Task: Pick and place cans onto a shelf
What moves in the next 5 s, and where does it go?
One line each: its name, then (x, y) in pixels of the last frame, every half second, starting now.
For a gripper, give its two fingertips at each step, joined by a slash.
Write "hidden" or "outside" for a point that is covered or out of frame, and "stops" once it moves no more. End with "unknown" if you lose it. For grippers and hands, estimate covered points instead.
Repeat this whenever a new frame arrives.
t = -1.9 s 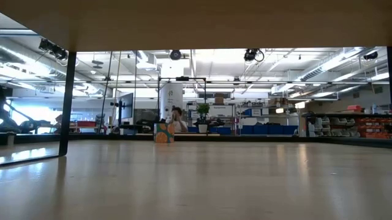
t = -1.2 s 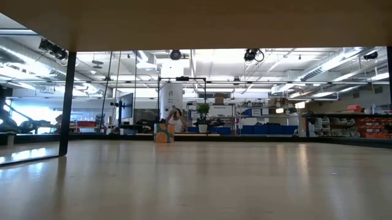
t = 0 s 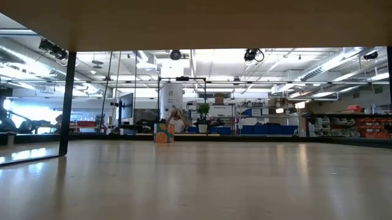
orange and teal can: (164, 133) (164, 133) (164, 133) (164, 133) (163, 131) (166, 130) (173, 131) (176, 133) stops
left gripper: outside (155, 76)/(167, 67) (148, 106)/(162, 105) (154, 118)/(169, 117) (158, 125)/(173, 124) (160, 127)/(178, 128) (168, 123)/(182, 125) (175, 114)/(182, 113) (173, 114)/(185, 110) (172, 122)/(190, 122) (171, 127)/(191, 128)

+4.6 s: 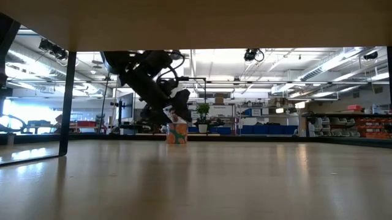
orange and teal can: (176, 133) (179, 133) (181, 90) hidden hidden hidden hidden hidden hidden hidden hidden
left gripper: (171, 124)/(190, 124) (170, 127)/(191, 129) (170, 85)/(191, 84) outside outside outside outside outside outside outside outside

